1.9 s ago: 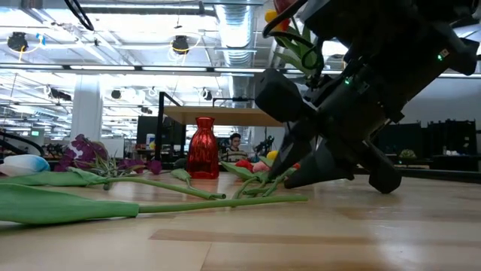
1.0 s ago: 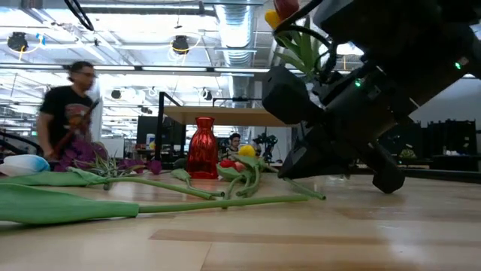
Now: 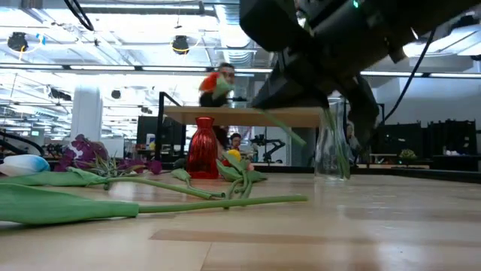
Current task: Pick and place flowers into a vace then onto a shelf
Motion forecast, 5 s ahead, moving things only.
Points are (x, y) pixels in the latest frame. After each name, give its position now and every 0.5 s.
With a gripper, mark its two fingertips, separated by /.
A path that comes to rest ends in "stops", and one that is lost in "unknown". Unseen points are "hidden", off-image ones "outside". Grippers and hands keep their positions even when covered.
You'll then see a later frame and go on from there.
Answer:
orange-red tulip: (250, 107) (227, 52) (225, 23) hidden hidden hidden (162, 32) (164, 37) (168, 41) (172, 42) (188, 41)
robot's right gripper: (252, 105)/(252, 105) (218, 39)/(218, 39) outside outside outside outside outside outside outside outside outside

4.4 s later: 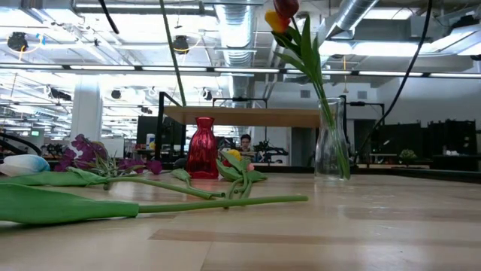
orange-red tulip: (170, 41) (183, 43) (204, 26) hidden hidden (356, 36) (345, 40) (337, 53) (339, 84) (342, 90) (344, 89)
robot's right gripper: outside outside outside outside outside outside outside (329, 7)/(330, 10) (332, 33)/(337, 42) (336, 51)/(340, 61) (356, 63)/(359, 71)

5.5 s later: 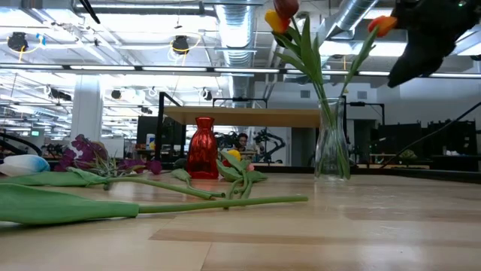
robot's right gripper: (389, 83)/(389, 89) (387, 46)/(384, 58) outside/(416, 12) outside/(451, 26) (433, 24)/(418, 54) (309, 91)/(318, 111) (237, 143)/(255, 154) (205, 136)/(224, 142) (183, 141)/(201, 148) (157, 158)/(178, 160) (175, 181)/(191, 181)

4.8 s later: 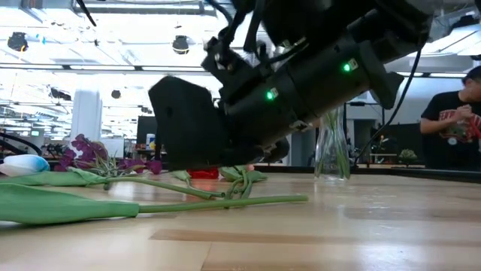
black tulip: (192, 181) (192, 181) (178, 179) (159, 177) (153, 168) (146, 134) (143, 107) hidden hidden hidden hidden
purple flower sprig: (104, 160) (104, 160) (82, 159) (55, 157) stops
robot's right gripper: (170, 168)/(186, 168) (179, 189)/(196, 188) (187, 214)/(189, 214) (186, 206)/(186, 206) (174, 181)/(174, 181) (169, 135)/(169, 135) (183, 51)/(183, 51) outside outside outside outside

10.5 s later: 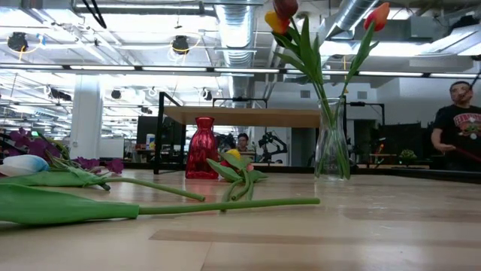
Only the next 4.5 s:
black tulip: hidden hidden (342, 34) (339, 46) (340, 49) (341, 52) (342, 58) (343, 69) (344, 75) (345, 75)
robot's right gripper: outside outside outside outside outside outside outside outside (318, 5)/(325, 10) (330, 7)/(334, 10)

